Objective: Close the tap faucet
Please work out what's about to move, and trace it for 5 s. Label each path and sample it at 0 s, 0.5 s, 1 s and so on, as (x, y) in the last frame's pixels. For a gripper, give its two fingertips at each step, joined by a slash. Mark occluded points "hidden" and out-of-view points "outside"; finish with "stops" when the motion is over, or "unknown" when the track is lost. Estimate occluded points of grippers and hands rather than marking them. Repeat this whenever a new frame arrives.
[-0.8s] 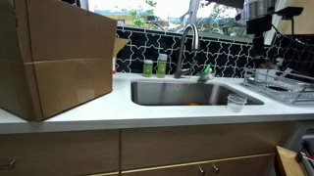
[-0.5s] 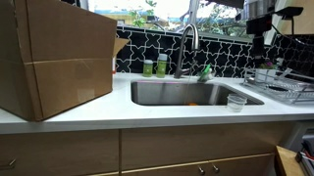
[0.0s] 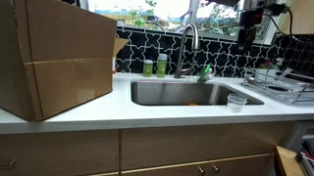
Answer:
gripper: (248, 52)/(242, 56) (232, 40)/(221, 41) (230, 48)/(218, 45) (231, 48)/(219, 46) (224, 57)/(212, 56) (214, 61)/(203, 59) (208, 61)/(198, 60) (201, 63)/(195, 62) (197, 64)/(195, 63) (197, 64)/(195, 63) (196, 62)/(192, 61)

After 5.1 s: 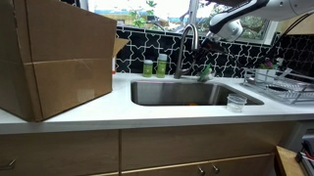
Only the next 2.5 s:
gripper: (196, 61)/(192, 60) (200, 55)/(193, 55) (222, 51)/(214, 53) (249, 44)/(241, 42) (257, 22)/(249, 14) unknown

